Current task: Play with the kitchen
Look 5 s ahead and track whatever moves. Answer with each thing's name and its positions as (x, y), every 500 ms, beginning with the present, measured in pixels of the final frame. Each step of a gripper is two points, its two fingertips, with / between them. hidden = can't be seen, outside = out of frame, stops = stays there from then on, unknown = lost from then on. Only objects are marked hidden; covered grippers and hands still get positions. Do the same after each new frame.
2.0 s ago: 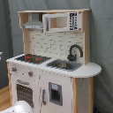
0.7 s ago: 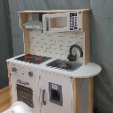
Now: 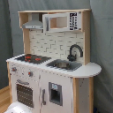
gripper: outside outside outside/(4, 76) (5, 74)/(13, 77) (12, 72)/(19, 77) (13, 73)/(21, 78) (15, 74)/(22, 80) (14, 74)/(21, 82) (13, 74)/(19, 82) (13, 74)/(19, 82) (14, 74)/(19, 83)

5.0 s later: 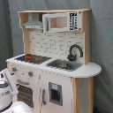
white toy oven door with window and gray handle: (25, 96) (25, 96) (25, 96) (25, 96) (25, 96) (25, 96) (25, 96) (25, 96) (24, 96) (22, 97) (20, 97)
gripper: (14, 74)/(19, 83) (15, 76)/(19, 86) (17, 79)/(19, 88) (20, 79)/(22, 89) (22, 79)/(23, 88) (24, 78)/(24, 88) (26, 79)/(26, 88) (26, 83)/(26, 83) (23, 83)/(23, 83) (21, 84)/(21, 84) (18, 85)/(18, 85)

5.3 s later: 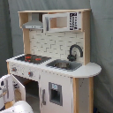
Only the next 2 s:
white toy oven door with window and gray handle: (19, 97) (17, 97) (15, 98) (13, 98) (11, 98)
gripper: (17, 85)/(17, 85) (16, 85)/(16, 85) (13, 86)/(13, 86) (11, 86)/(11, 86) (9, 88)/(10, 88)

